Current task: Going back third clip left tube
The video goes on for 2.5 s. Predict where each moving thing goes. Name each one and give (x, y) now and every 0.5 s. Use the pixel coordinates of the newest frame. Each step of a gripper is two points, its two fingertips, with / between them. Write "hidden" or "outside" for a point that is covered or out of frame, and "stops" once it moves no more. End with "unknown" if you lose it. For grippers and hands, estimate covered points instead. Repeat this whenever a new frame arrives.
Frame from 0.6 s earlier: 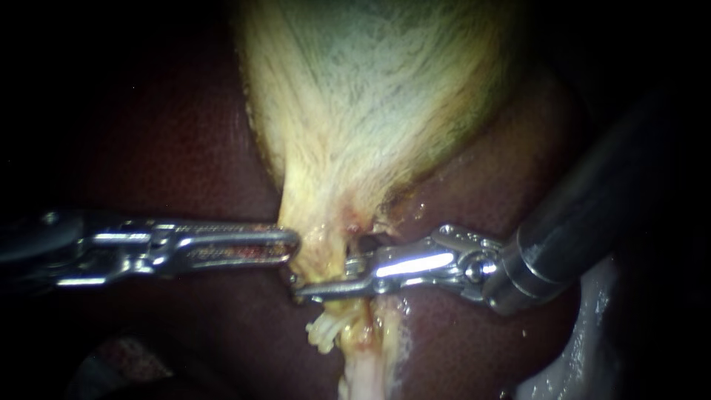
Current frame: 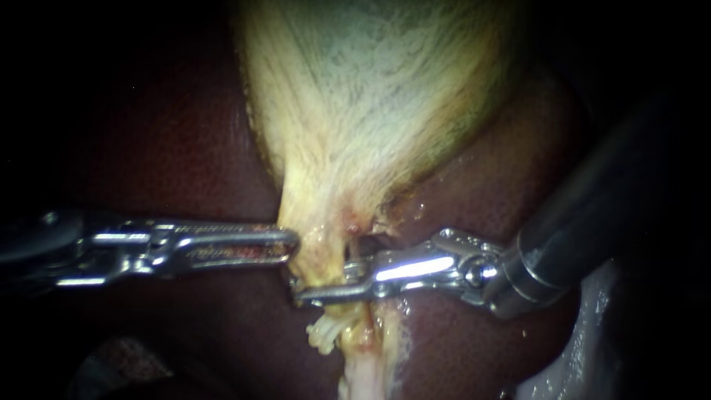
right gripper: (298, 299)/(295, 284) (313, 338)/(312, 290) (322, 353)/(320, 294) (357, 331)/(353, 271) (399, 303)/(392, 241) (424, 286)/(416, 223)

